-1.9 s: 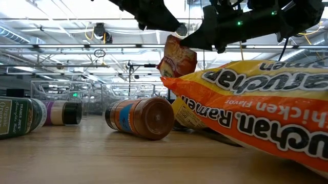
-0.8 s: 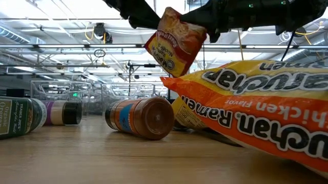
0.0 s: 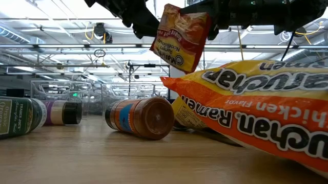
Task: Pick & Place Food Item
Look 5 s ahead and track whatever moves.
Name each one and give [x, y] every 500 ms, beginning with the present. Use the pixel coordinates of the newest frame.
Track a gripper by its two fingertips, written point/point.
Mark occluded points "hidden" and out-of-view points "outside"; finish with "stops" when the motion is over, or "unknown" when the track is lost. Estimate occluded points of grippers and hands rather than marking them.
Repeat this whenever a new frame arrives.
red and yellow roast beef ramen packet: [180, 38] [181, 39] [180, 40] [180, 40] [181, 38] [181, 36] [180, 34] stops
robot's left gripper: [165, 37]/[162, 29] [165, 32]/[165, 31] [164, 33]/[164, 33] [162, 36]/[162, 35] [160, 28]/[158, 22] [161, 28]/[156, 15] [163, 24]/[157, 11] [165, 27]/[159, 12] [164, 25]/[160, 15] [164, 23]/[162, 17] [163, 22]/[163, 22]
robot's right gripper: [180, 13]/[180, 13] [180, 12]/[180, 12] [180, 14]/[180, 14] [180, 15]/[180, 15] [181, 18]/[181, 18] [182, 12]/[182, 12] [181, 6]/[181, 6] stops

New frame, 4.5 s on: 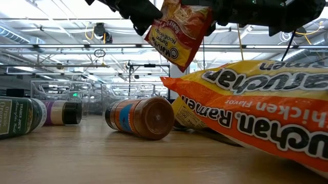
red and yellow roast beef ramen packet: [179, 32] [179, 33] [178, 34] [167, 37] [150, 40] [137, 45] [136, 60] [136, 81] [137, 90] [135, 92] [134, 95]
robot's left gripper: [164, 23]/[162, 17] [163, 22]/[163, 22] [163, 23]/[163, 23] [160, 30]/[160, 29] [143, 21]/[143, 21] [134, 31]/[134, 31] [135, 42]/[135, 42] [138, 67]/[138, 68] [138, 77]/[138, 77] [137, 79]/[137, 79] [136, 82]/[136, 82]
robot's right gripper: [182, 4]/[182, 4] [181, 4]/[181, 4] [182, 4]/[181, 5] [183, 1]/[180, 10] [180, 13]/[179, 21] [180, 13]/[179, 21] [179, 24]/[180, 30] [183, 37]/[184, 42] [183, 42]/[185, 47] stops

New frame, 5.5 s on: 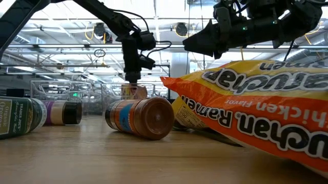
robot's left gripper: [136, 88]/[136, 88] [137, 87]/[137, 88] [137, 87]/[137, 89] [139, 82]/[138, 86] [140, 51]/[141, 54] [129, 21]/[130, 17] [143, 27]/[144, 21] [143, 32]/[144, 26] [143, 31]/[144, 27] [144, 26]/[144, 23] [144, 26]/[144, 23]

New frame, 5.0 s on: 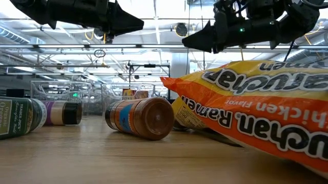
robot's left gripper: [144, 26]/[144, 23] [144, 26]/[144, 23] [144, 26]/[144, 23] [144, 26]/[144, 23] [144, 26]/[144, 23] [144, 28]/[145, 23] [138, 42]/[137, 36] [137, 40]/[136, 34] [140, 36]/[138, 31] [140, 38]/[139, 34] [140, 39]/[140, 35]
robot's right gripper: [183, 40]/[185, 44] [183, 41]/[185, 47] [183, 40]/[185, 46] [183, 41]/[185, 44] [183, 33]/[185, 36] [183, 37]/[185, 40] [183, 33]/[182, 37] [190, 44]/[188, 47] [228, 72]/[224, 75] [245, 95]/[240, 98] [255, 98]/[249, 101]

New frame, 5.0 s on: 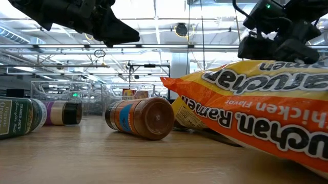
metal spoon with grey handle: hidden hidden hidden hidden hidden [217, 32] [199, 32] [195, 33] stops
robot's left gripper: [140, 39]/[140, 35] [141, 39]/[140, 36] [141, 39]/[140, 36] [141, 39]/[140, 36] [141, 39]/[140, 35] [143, 33]/[142, 29] [159, 35]/[160, 31] [189, 36]/[191, 29] [197, 24]/[198, 15] [197, 21]/[200, 12] [198, 18]/[199, 13]
robot's right gripper: [255, 98]/[249, 101] [259, 103]/[254, 105] [260, 106]/[257, 106] [255, 106]/[254, 105] [230, 76]/[230, 76] outside outside outside outside outside outside

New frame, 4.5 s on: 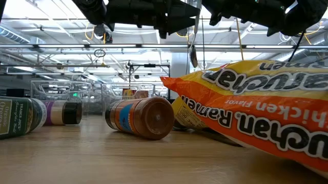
metal spoon with grey handle: [196, 31] [196, 30] [196, 30] [196, 30] [196, 30] [178, 17] [160, 4] hidden hidden hidden hidden
robot's left gripper: [197, 21]/[200, 12] [198, 18]/[199, 13] [198, 16]/[199, 15] [198, 16]/[198, 16] [198, 16]/[198, 16] [197, 13]/[197, 13] outside outside outside outside outside
robot's right gripper: outside outside outside outside outside outside outside [189, 4]/[186, 14] [183, 9]/[175, 21] [179, 1]/[170, 13] outside/[168, 1]

